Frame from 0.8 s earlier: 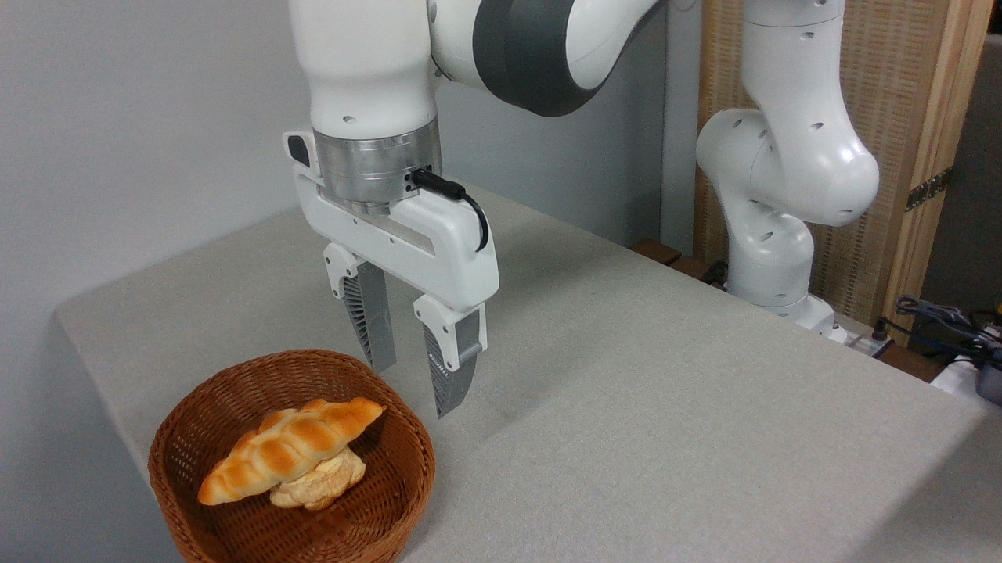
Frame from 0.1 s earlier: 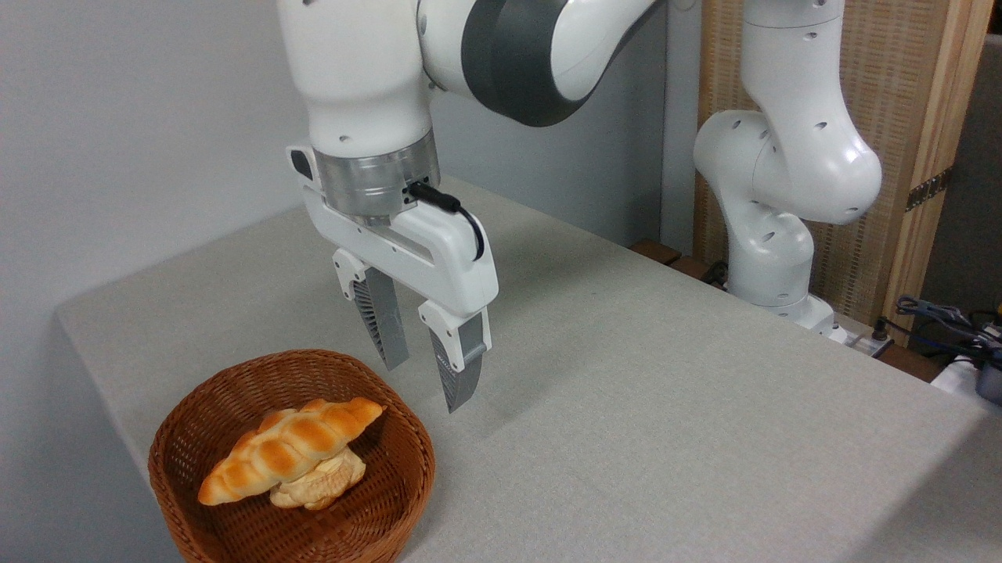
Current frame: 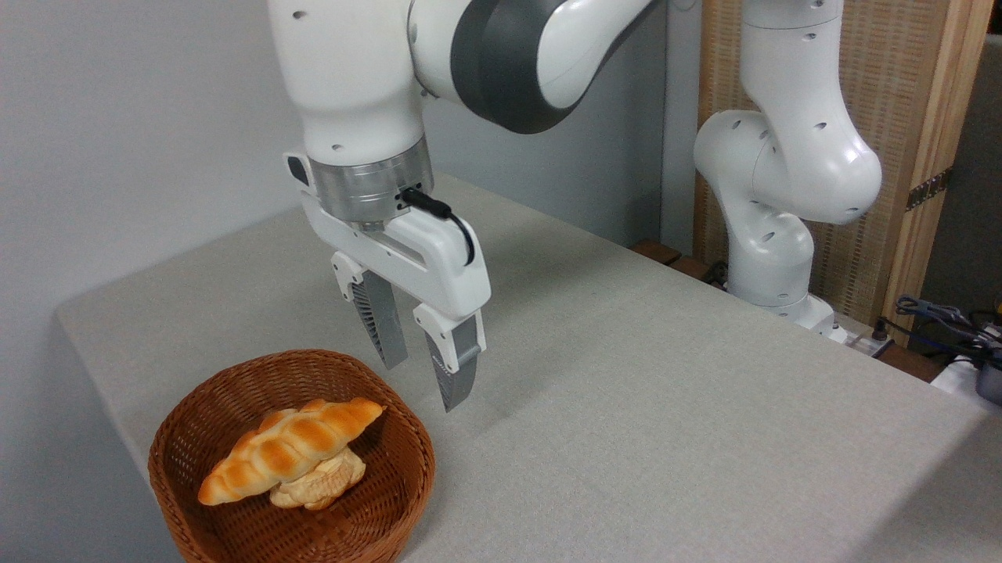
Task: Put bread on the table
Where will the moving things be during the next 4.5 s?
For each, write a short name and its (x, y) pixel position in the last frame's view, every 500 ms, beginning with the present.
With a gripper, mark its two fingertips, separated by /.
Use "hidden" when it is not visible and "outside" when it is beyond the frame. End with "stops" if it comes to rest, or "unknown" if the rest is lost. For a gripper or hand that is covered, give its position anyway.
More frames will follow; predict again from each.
long golden ridged bread roll: (288, 449) (288, 449) (286, 448) (284, 448) (287, 441) (294, 427) (302, 412) (340, 389) (397, 359) (454, 330)
robot gripper: (394, 364)/(453, 408) (391, 361)/(445, 405) (346, 385)/(397, 428) (301, 409)/(349, 451) (278, 418)/(322, 456) (288, 404)/(324, 435) (298, 390)/(326, 414) (331, 369)/(360, 393) (378, 343)/(415, 372) (426, 316)/(470, 351)

